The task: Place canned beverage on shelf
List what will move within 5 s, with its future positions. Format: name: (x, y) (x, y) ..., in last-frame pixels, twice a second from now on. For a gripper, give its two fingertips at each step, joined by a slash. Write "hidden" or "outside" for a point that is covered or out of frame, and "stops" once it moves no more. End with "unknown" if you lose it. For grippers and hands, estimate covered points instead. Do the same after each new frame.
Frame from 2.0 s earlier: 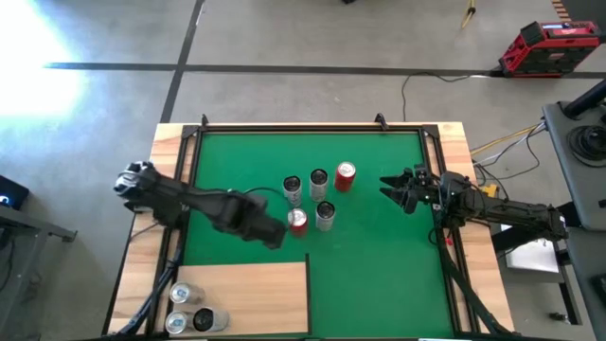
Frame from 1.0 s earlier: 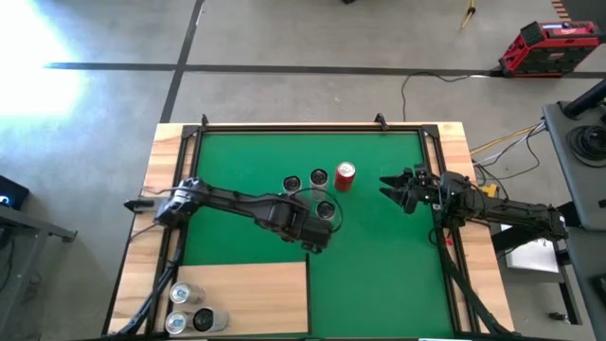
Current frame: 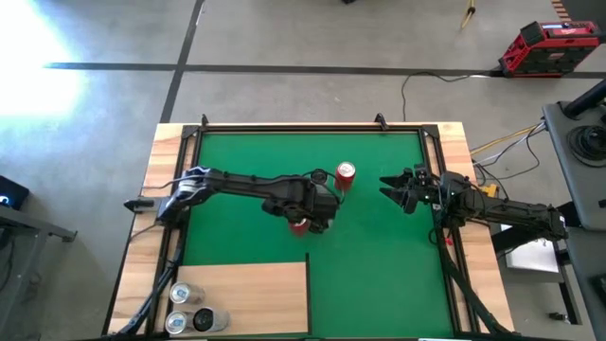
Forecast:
red soda can: (298, 223) (298, 222) (296, 221) (289, 222) (274, 245) (264, 272) (254, 298) (251, 311) hidden hidden hidden
robot's left gripper: (286, 214)/(309, 224) (287, 216)/(308, 225) (289, 214)/(306, 221) (281, 214)/(298, 221) (265, 239)/(284, 246) (245, 279)/(265, 287) (236, 306)/(256, 314) (238, 315)/(258, 324) (237, 314)/(257, 323) (237, 314)/(258, 324) (235, 315)/(260, 327)

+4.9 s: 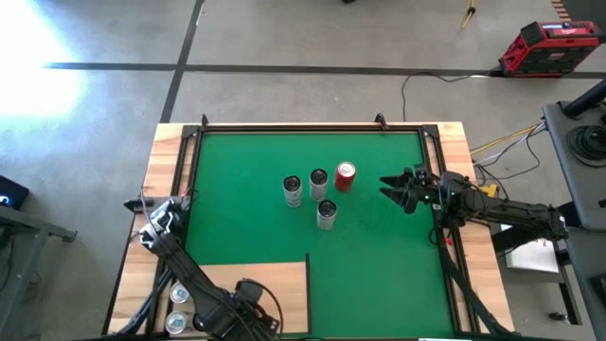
silver can with black top: (293, 191) (293, 191) (293, 191) hidden (293, 191) (293, 191) (293, 191) (288, 192) (282, 207) (247, 232) hidden
robot's left gripper: (235, 314)/(260, 326) (251, 297)/(276, 311) (274, 256)/(299, 270) (282, 197)/(306, 206) (284, 171)/(305, 180) (282, 177)/(304, 185) (280, 184)/(301, 191) (283, 186)/(297, 191) (278, 200)/(292, 207) (238, 228)/(253, 236) (216, 258)/(231, 267)

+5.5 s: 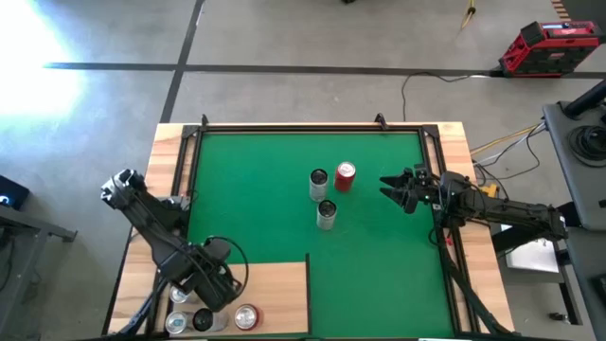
robot's left gripper: (206, 275)/(221, 285) (205, 282)/(218, 294) (205, 285)/(219, 297) (204, 288)/(218, 300) (204, 288)/(220, 301) (204, 286)/(222, 299) (206, 278)/(227, 293) (231, 254)/(251, 271) (275, 213)/(294, 231) (296, 205)/(312, 222) (318, 205)/(327, 227)

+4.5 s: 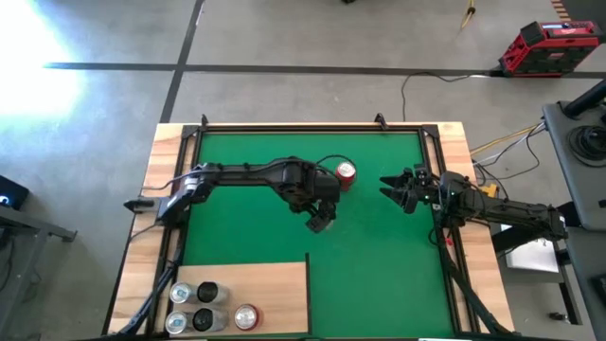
silver can with black top: (326, 215) hidden hidden hidden (325, 215) (310, 221) (298, 227) (294, 233) hidden hidden hidden
robot's left gripper: (296, 205)/(312, 222) (318, 205)/(327, 227) (327, 199)/(334, 222) (328, 195)/(335, 217) (326, 202)/(332, 217) (310, 206)/(317, 219) (302, 213)/(305, 228) (305, 224)/(303, 241) (325, 236)/(316, 251) (330, 239)/(315, 250) (327, 238)/(311, 246)

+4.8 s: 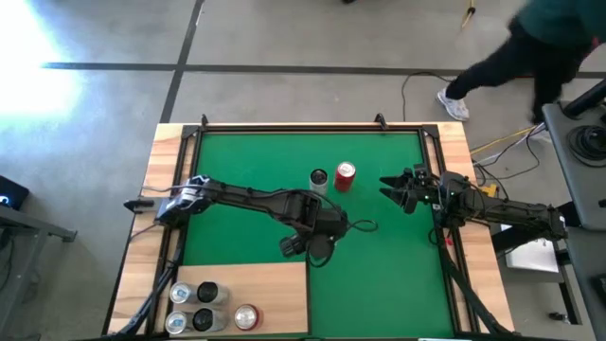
robot's left gripper: (327, 239)/(311, 247) (327, 233)/(312, 242) (319, 236)/(302, 240) (320, 235)/(303, 238) (320, 234)/(303, 238) (323, 233)/(301, 239) (328, 226)/(307, 239) (320, 200)/(328, 222) (307, 210)/(329, 215) (299, 226)/(322, 223) (301, 233)/(323, 229)

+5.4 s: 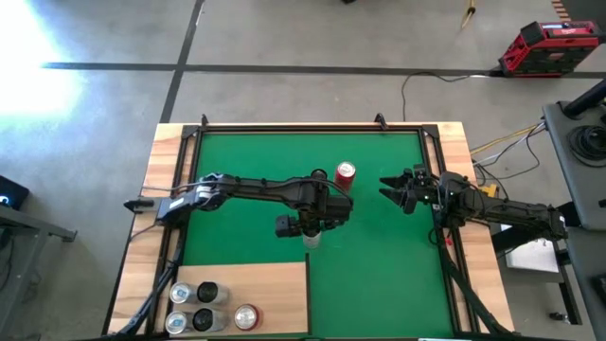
silver can with black top: (312, 234) (302, 234) (293, 234) (281, 239) (273, 271) (274, 298) (276, 309) (278, 313) (278, 313) hidden hidden
robot's left gripper: (302, 235)/(321, 231) (296, 230)/(312, 228) (293, 233)/(310, 231) (270, 240)/(287, 237) (265, 270)/(283, 267) (263, 299)/(282, 297) (264, 309)/(284, 307) (268, 314)/(287, 313) stops

